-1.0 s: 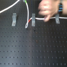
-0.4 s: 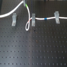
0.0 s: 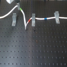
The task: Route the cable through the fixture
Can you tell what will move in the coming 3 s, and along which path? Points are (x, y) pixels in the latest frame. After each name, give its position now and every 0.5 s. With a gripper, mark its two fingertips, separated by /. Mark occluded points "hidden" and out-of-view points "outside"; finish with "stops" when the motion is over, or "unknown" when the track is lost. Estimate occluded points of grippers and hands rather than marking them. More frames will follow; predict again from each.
white cable with colored bands: (29, 22) (29, 21) stops
robot gripper: (19, 10)/(19, 8) (14, 10)/(14, 8) (13, 11)/(12, 9) (11, 15)/(11, 13) (9, 17)/(10, 15) (10, 16)/(10, 15) (10, 16)/(10, 15)

